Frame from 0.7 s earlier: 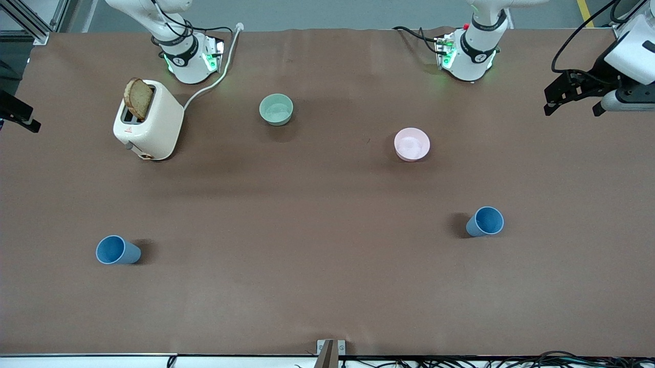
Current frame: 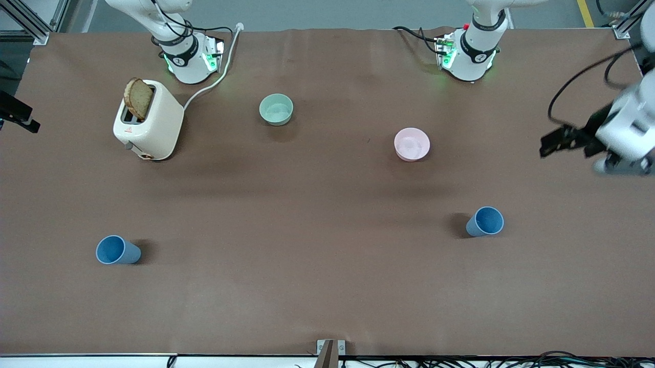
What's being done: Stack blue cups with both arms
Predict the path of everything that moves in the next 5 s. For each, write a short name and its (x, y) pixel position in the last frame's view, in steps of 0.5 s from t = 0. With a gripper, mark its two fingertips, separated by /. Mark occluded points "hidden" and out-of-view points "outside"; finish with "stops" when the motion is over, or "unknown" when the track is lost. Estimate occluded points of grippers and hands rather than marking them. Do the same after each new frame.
blue cup: (485, 222) (485, 222) (485, 222) (480, 225) (438, 217) (378, 199) (346, 194) (338, 197) stops
robot's left gripper: (542, 153)/(583, 153) (509, 214)/(540, 213) (497, 223)/(516, 222) (497, 226)/(500, 226) (457, 221)/(459, 221) (375, 191)/(376, 191) (357, 194)/(358, 194) (348, 195)/(350, 195) (342, 199)/(355, 194) (346, 211)/(373, 199) (387, 213)/(419, 202)
robot's right gripper: (0, 133)/(43, 134) (1, 134)/(43, 136) (2, 134)/(44, 136) (2, 133)/(44, 136) (2, 133)/(44, 136) (2, 134)/(44, 136) (3, 146)/(45, 149) (29, 199)/(66, 203) (67, 227)/(99, 231) (69, 243)/(98, 247) (98, 247)/(121, 251)

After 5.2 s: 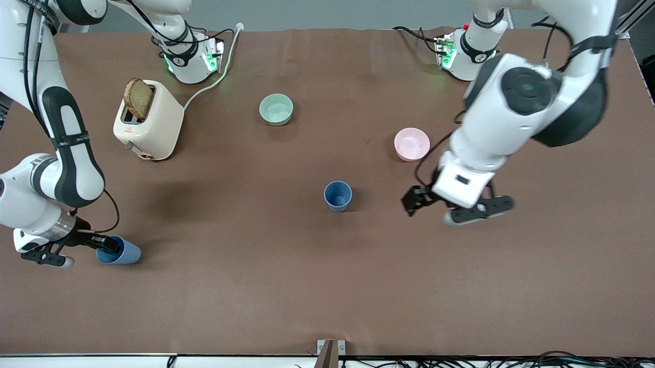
blue cup: (118, 250) (119, 251) (157, 238) (214, 218) (265, 200) (292, 195) (319, 190) (337, 188) (338, 193) stops
robot's left gripper: (412, 213)/(447, 205) (508, 187)/(551, 185) (550, 140)/(595, 138) (546, 118)/(590, 116) stops
robot's right gripper: (102, 248)/(121, 251) (109, 251)/(115, 252) (112, 250)/(113, 250) (166, 226)/(167, 226) (269, 192)/(270, 192) (323, 172)/(325, 172) (325, 182)/(326, 182) (325, 186)/(326, 187) (318, 187)/(331, 191) (259, 200)/(289, 210) (117, 181)/(149, 195)

